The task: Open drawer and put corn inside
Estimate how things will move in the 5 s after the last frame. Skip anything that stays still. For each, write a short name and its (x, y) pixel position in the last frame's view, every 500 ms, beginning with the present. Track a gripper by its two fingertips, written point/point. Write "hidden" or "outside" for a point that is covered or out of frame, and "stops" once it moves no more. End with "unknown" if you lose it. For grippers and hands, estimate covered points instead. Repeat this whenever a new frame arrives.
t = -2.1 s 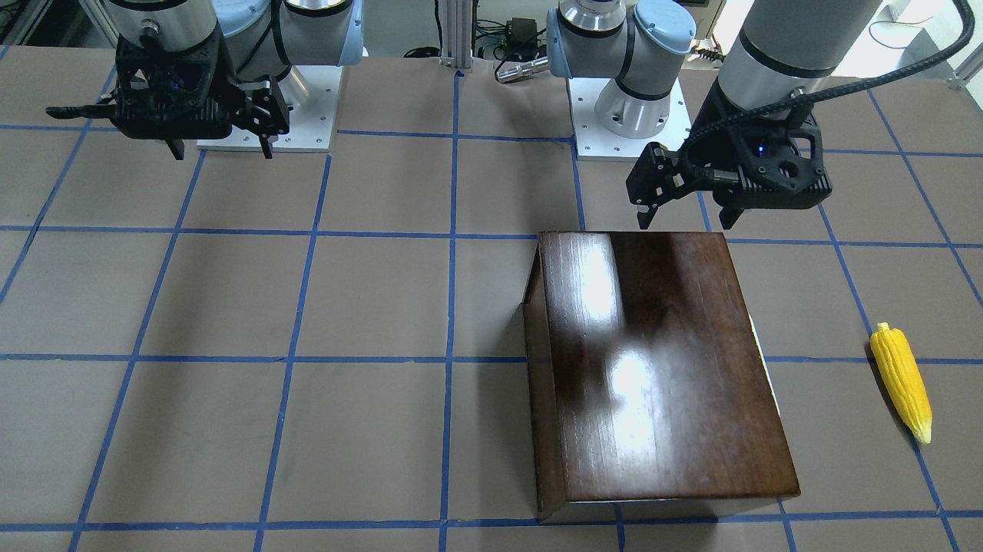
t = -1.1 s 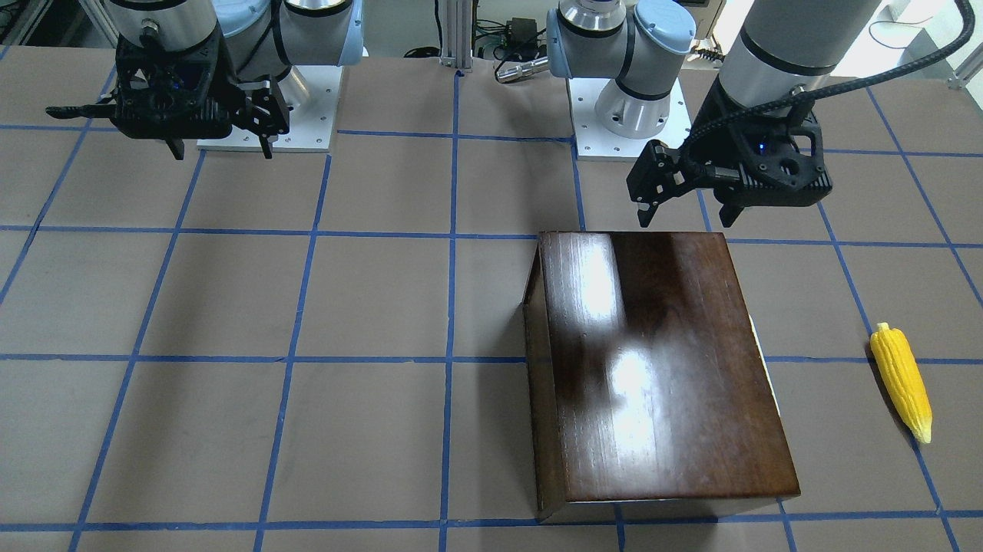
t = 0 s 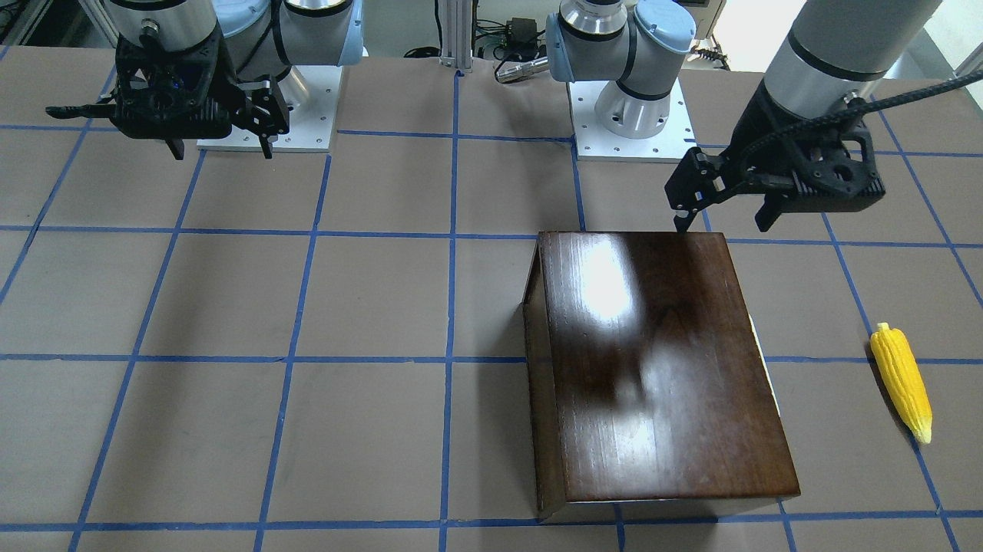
wooden drawer with handle: (670, 370) (670, 370) (670, 370) (670, 370) (670, 370) (670, 370) (670, 370) (671, 370) (673, 370) (675, 370) (691, 369)
robot's left gripper: (756, 227)/(682, 229) (849, 239)/(782, 247) (902, 255)/(838, 259) (885, 306)/(827, 307) (863, 338)/(809, 339) (831, 361)/(787, 355) (803, 364)/(763, 354) (790, 368)/(751, 358) (783, 371)/(745, 362) (783, 373)/(745, 364) (794, 371)/(755, 364)

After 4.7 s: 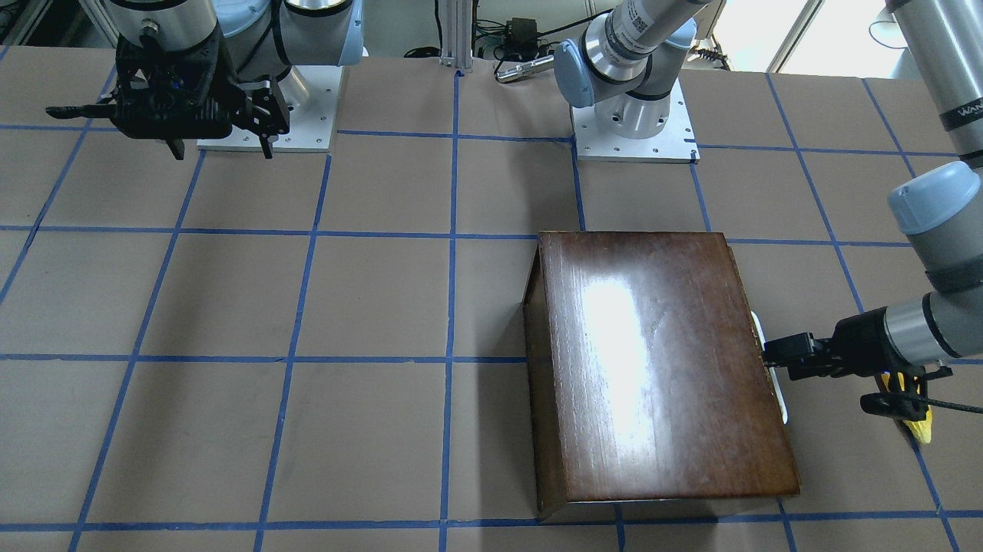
wooden drawer with handle: (676, 370) (699, 369) (722, 369) (744, 368) (753, 369) (762, 369) (767, 370) stops
robot's left gripper: (785, 373)/(747, 365) (801, 369)/(762, 363) (823, 362)/(785, 358) (842, 355)/(806, 352) (857, 350)/(821, 349) (866, 346)/(829, 345) (876, 343)/(840, 343) (923, 340)/(881, 341) (961, 355)/(910, 355) (945, 366)/(893, 364) (921, 373)/(872, 369)

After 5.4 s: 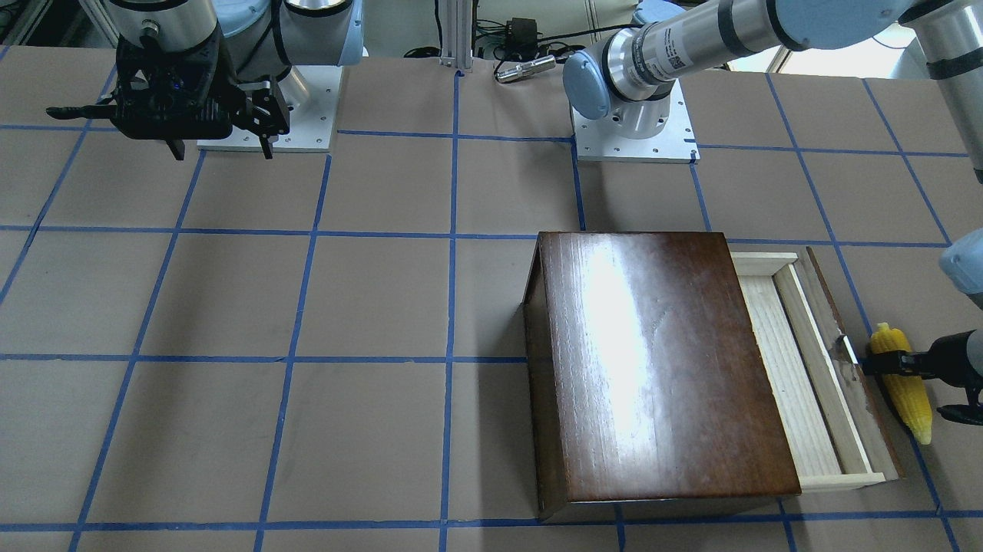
yellow corn cob: (902, 382) (902, 382) (902, 382) (907, 381) (910, 378) (904, 362) (899, 346) (866, 344) (821, 350) (796, 355) (794, 361)
robot's left gripper: (914, 374)/(865, 369) (914, 374)/(866, 370) (898, 375)/(875, 373) (898, 375)/(876, 373) (907, 374)/(888, 372) (913, 357)/(912, 357) (881, 342)/(879, 342) (810, 343)/(807, 343) (810, 341)/(780, 341) (835, 322)/(771, 322) (800, 268)/(729, 266)

